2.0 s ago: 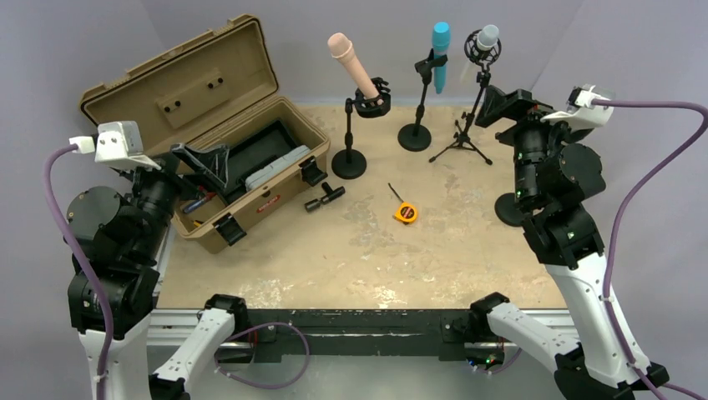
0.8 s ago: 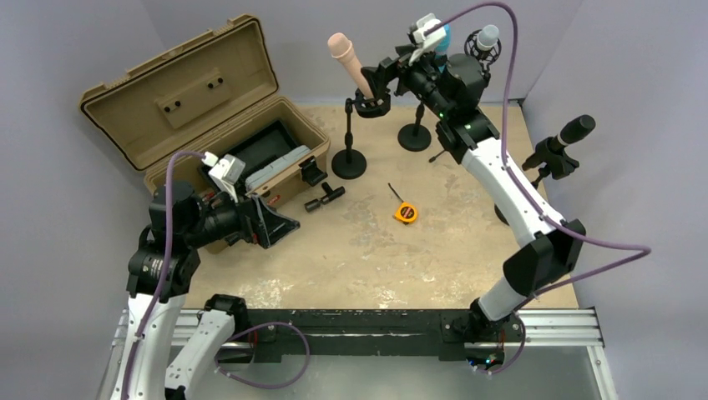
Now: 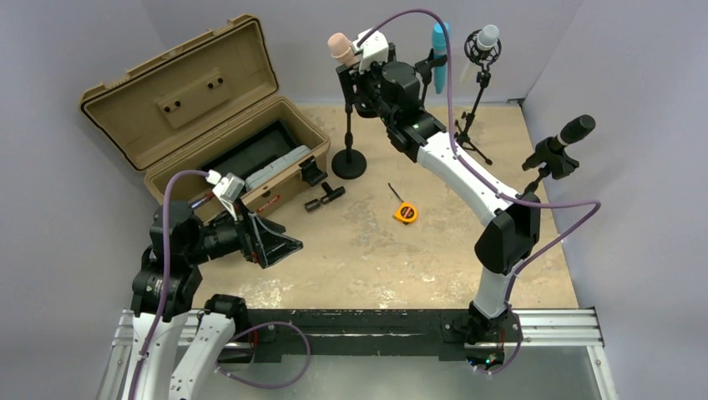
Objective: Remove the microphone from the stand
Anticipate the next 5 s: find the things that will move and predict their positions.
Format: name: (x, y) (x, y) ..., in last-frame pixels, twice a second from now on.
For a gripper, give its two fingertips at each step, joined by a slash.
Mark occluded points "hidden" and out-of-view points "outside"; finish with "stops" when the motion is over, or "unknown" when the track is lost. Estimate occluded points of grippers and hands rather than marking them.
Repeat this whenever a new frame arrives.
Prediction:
pink microphone: (353, 65) (351, 50) (373, 45) (362, 134) (331, 235) (312, 271) (302, 267) stops
robot's left gripper: (285, 227)/(301, 241) (280, 226)/(299, 240) (279, 226)/(298, 239) (272, 220)/(296, 228) (264, 221)/(290, 226) (261, 224)/(288, 229) (261, 225)/(288, 230) (262, 230)/(289, 234) (262, 230)/(289, 234) (264, 228)/(290, 232) (300, 157)/(317, 146)
robot's right gripper: (344, 74)/(372, 60) (353, 72)/(365, 66) (353, 22)/(368, 17) (356, 129)/(362, 126) (323, 240)/(332, 242) (304, 269)/(315, 270) (295, 263)/(305, 265) (294, 261)/(307, 263) (290, 251)/(310, 254) (300, 225)/(330, 224) (349, 202)/(377, 203)

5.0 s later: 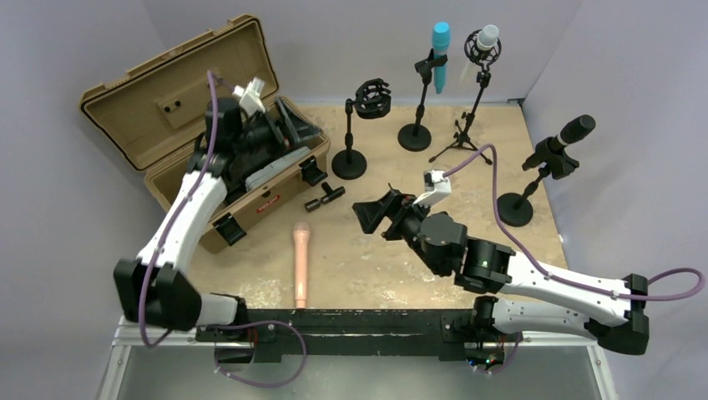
round-base stand with shock mount: (358, 130) (358, 130) (358, 130) (358, 130) (358, 130) (359, 131) (358, 142) stops
robot's left gripper: (304, 143)/(320, 131) (342, 114)/(351, 102) (345, 104)/(351, 95) (344, 108)/(351, 100) (346, 106)/(352, 100) (346, 106)/(352, 103) (343, 124)/(347, 122) (331, 128)/(348, 123) (301, 133)/(326, 140) (271, 172)/(301, 183) (268, 171)/(298, 184)
robot's right gripper: (354, 203)/(381, 205) (374, 205)/(398, 208) (375, 204)/(399, 208) (375, 203)/(399, 208) (376, 203)/(399, 208) (374, 206)/(397, 211) (373, 209)/(396, 213) (370, 210)/(397, 214) (366, 211)/(397, 214) (387, 177)/(419, 186) (455, 86)/(489, 106)

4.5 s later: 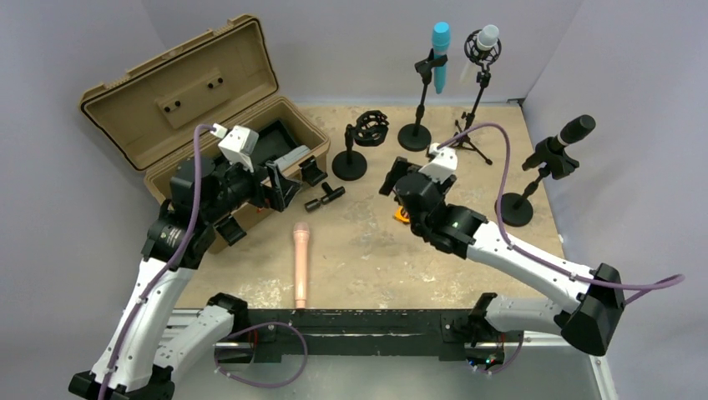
white microphone: (479, 51) (479, 51) (479, 51) (479, 51) (479, 50) (489, 36) (508, 12) hidden (556, 1) (527, 57) (450, 175)
tripod stand with shock mount: (473, 97) (473, 97) (473, 97) (473, 97) (473, 97) (481, 83) (493, 71) (487, 97) (486, 104) stops
robot's left gripper: (271, 171)/(301, 183) (268, 171)/(298, 185) (270, 172)/(299, 187) (272, 172)/(300, 187) (273, 172)/(302, 186) (276, 172)/(303, 185) (278, 172)/(305, 186) (282, 173)/(308, 187) stops
robot's right gripper: (389, 174)/(422, 183) (460, 79)/(494, 100) (481, 10)/(514, 25) (483, 24)/(514, 35) (477, 36)/(496, 42) (487, 27)/(505, 32) outside/(531, 3) (494, 35)/(513, 39) (520, 2)/(542, 7) (556, 30)/(582, 35) (446, 169)/(462, 170)

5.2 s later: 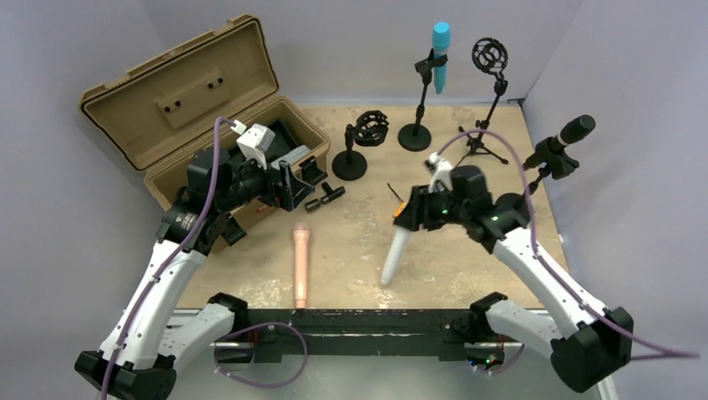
pink microphone: (301, 264) (301, 264) (301, 264) (301, 264) (289, 267) (271, 271) (261, 274) stops
white microphone: (399, 240) (342, 267) (335, 258) (329, 259) (309, 261) (291, 265) (290, 265) (297, 263) (299, 262) (294, 264) (290, 265)
robot's right gripper: (395, 221)/(408, 219) (331, 241)/(341, 238) (317, 226)/(328, 225) (310, 227)/(322, 228) (312, 213)/(332, 214) (390, 156)/(412, 167) (441, 117)/(460, 142) (468, 115)/(488, 137) (473, 104)/(494, 120) (477, 117)/(486, 122) (479, 134)/(489, 139)

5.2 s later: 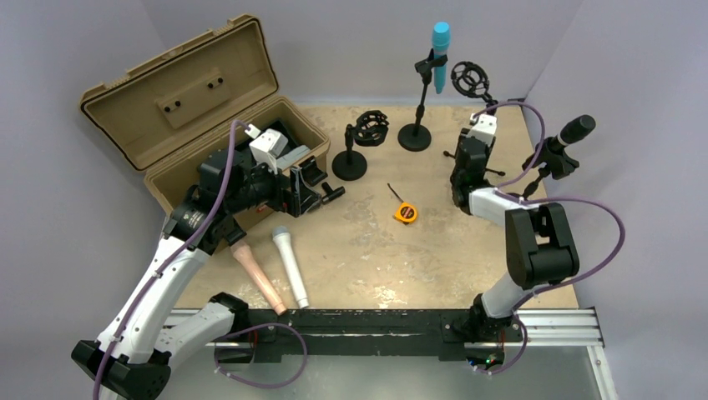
tripod stand with shock mount: (476, 124) (459, 133) (461, 133) (461, 133) (453, 133) (424, 133) (427, 131) (431, 128) (431, 128) (432, 128) (435, 135)
robot's right gripper: (471, 142)/(482, 145) (453, 143)/(466, 143) (448, 135)/(479, 140) (457, 131)/(479, 145) (455, 129)/(463, 130) (424, 129)/(428, 127) (424, 133)/(444, 126) (430, 134)/(459, 140) (415, 136)/(437, 156) (427, 141)/(443, 159) (436, 146)/(441, 149)

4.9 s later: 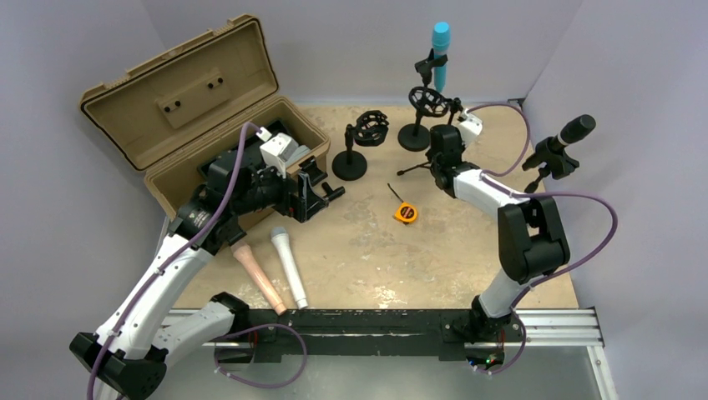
tripod stand with shock mount: (436, 135) (427, 136) (429, 138) (429, 138) (429, 138) (429, 138) (421, 136) stops
robot's right gripper: (437, 146)/(441, 149) (420, 139)/(441, 143) (421, 139)/(448, 143) (425, 147)/(442, 149) (432, 143)/(444, 146) (433, 142)/(442, 143) (428, 143)/(431, 143) (422, 143)/(429, 144) (413, 143)/(432, 146) (413, 144)/(423, 149) (415, 143)/(423, 150)

